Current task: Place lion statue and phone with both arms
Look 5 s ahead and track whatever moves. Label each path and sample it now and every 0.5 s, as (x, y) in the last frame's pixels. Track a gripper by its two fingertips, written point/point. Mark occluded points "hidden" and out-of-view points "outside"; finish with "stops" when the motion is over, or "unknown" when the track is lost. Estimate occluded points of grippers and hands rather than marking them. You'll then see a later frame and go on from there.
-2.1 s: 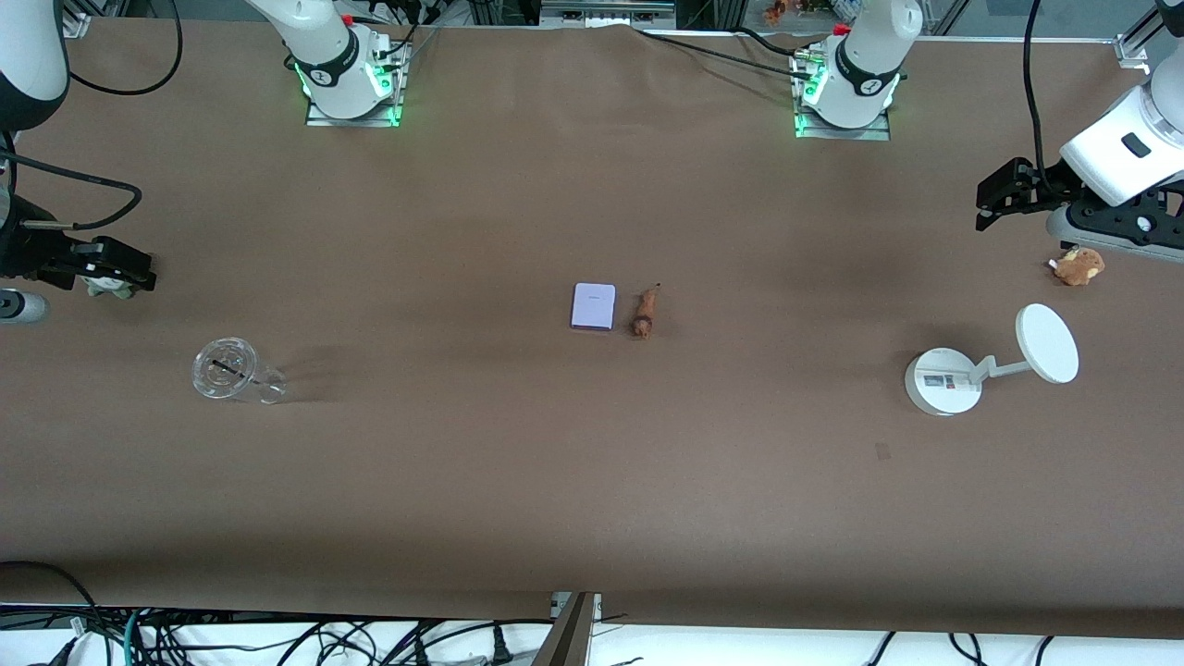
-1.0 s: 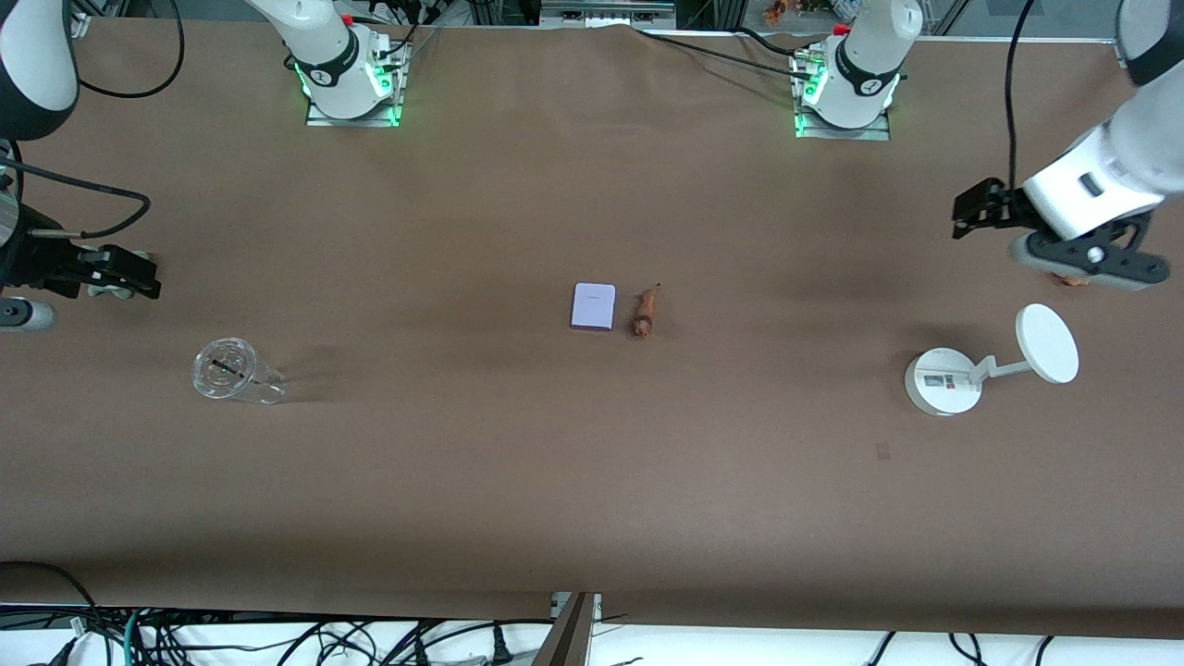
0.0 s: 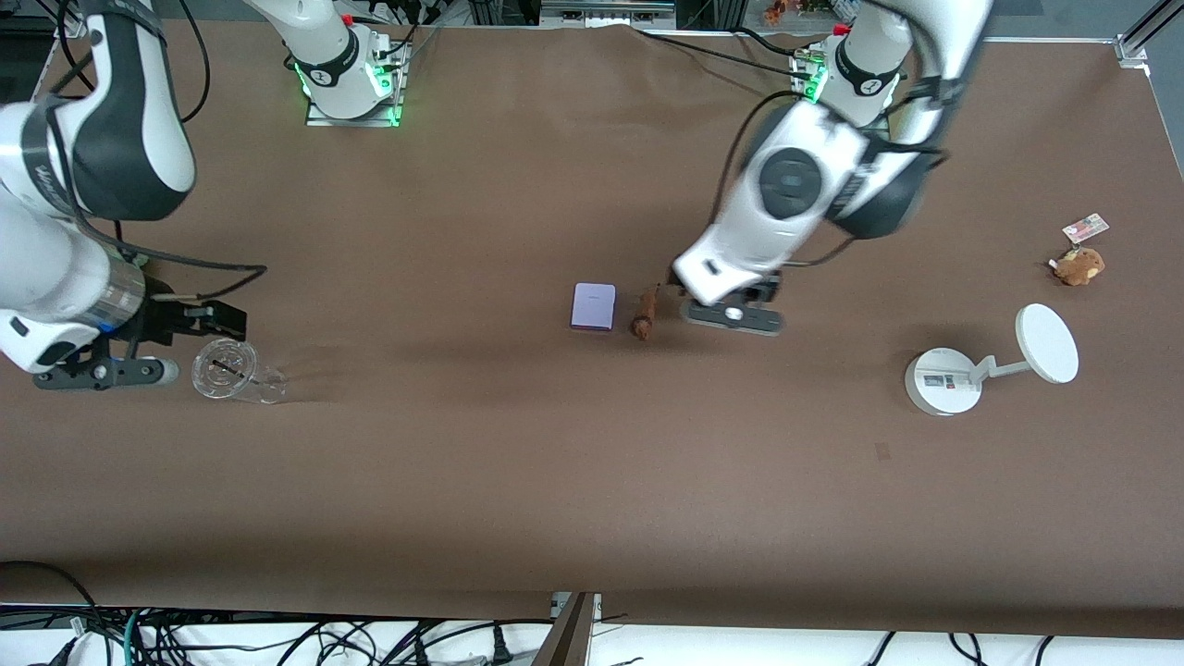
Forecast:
brown lion statue: (644, 313) hidden hidden hidden hidden hidden hidden hidden hidden hidden (873, 366)
robot's left gripper: (687, 289)/(742, 298) (631, 305)/(681, 313) (616, 312)/(663, 322) (627, 318)/(649, 323) (667, 314)/(687, 318) (774, 330)/(796, 333) (860, 362)/(880, 364) (853, 374)/(872, 375) (857, 375)/(876, 377) (851, 375)/(891, 379) (859, 359)/(911, 364)
robot's right gripper: (173, 338)/(240, 335) (251, 368)/(312, 365) (282, 376)/(340, 373) (312, 380)/(369, 376) (330, 380)/(386, 377) (361, 384)/(416, 382) (439, 371)/(491, 373) (511, 347)/(562, 348) (549, 324)/(598, 326) (566, 309)/(614, 311) (566, 308)/(613, 310)

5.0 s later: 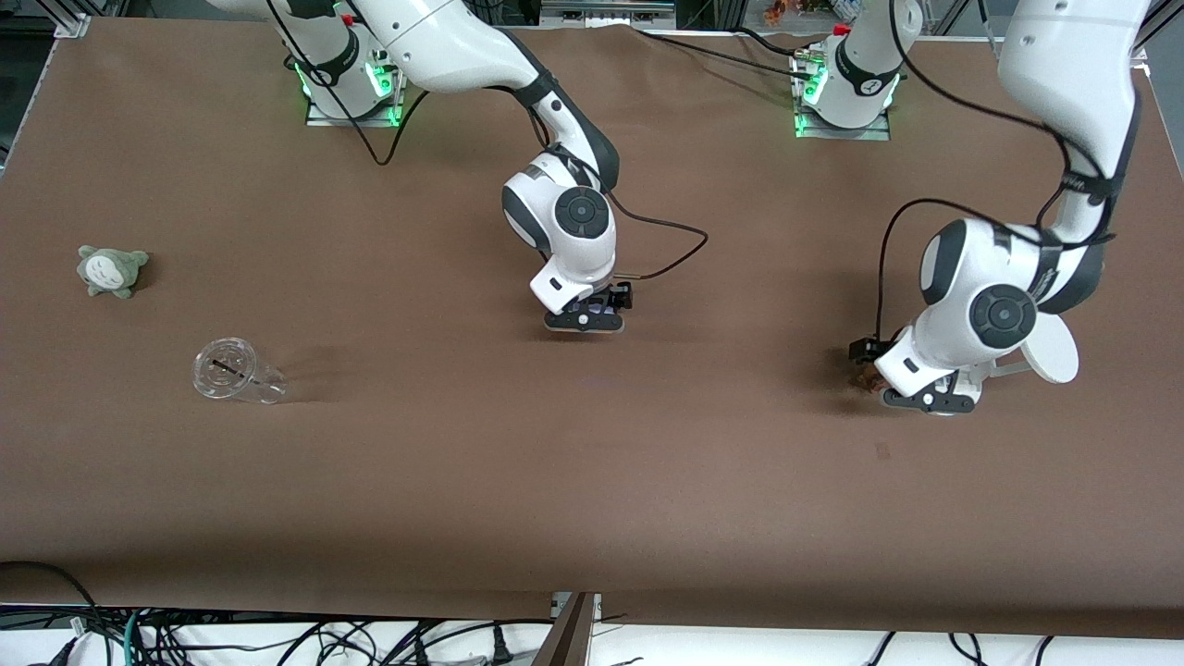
lavender folded phone: hidden hidden hidden hidden hidden hidden (538, 339) (440, 380) (381, 394) (349, 394) (343, 390)
robot's left gripper: (861, 357)/(913, 362) (908, 314)/(971, 319) (975, 246)/(1053, 251) (1009, 234)/(1093, 236) (999, 230)/(1078, 233) (992, 230)/(1071, 233) stops
robot's right gripper: (566, 308)/(613, 311) (570, 309)/(617, 311) (573, 306)/(620, 308) (572, 307)/(618, 309) (574, 309)/(615, 309) (574, 309)/(614, 310) (533, 337)/(575, 336) (406, 390)/(451, 389) (340, 402)/(385, 401) (324, 398)/(368, 396) (320, 394)/(362, 392)

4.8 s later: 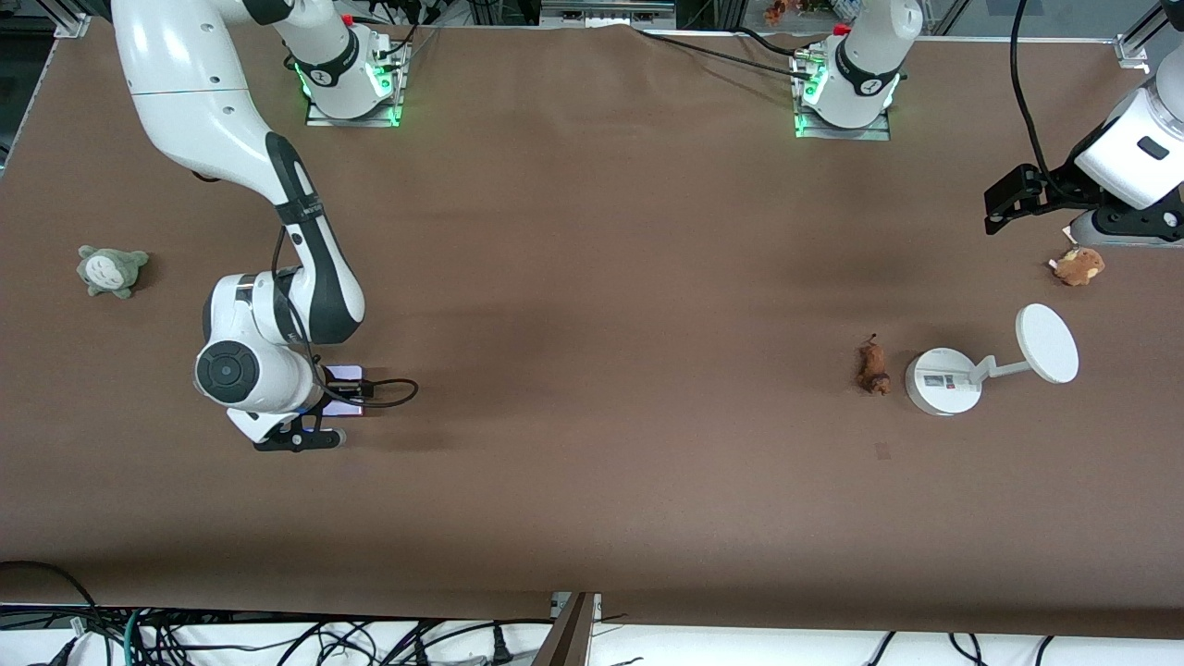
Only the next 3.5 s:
robot's right gripper: (319, 395)/(362, 393) (322, 392)/(364, 390) (320, 393)/(365, 390) (294, 412)/(347, 406) (240, 410)/(303, 406) (158, 366)/(228, 365) (99, 302)/(174, 303) (87, 240)/(160, 242)

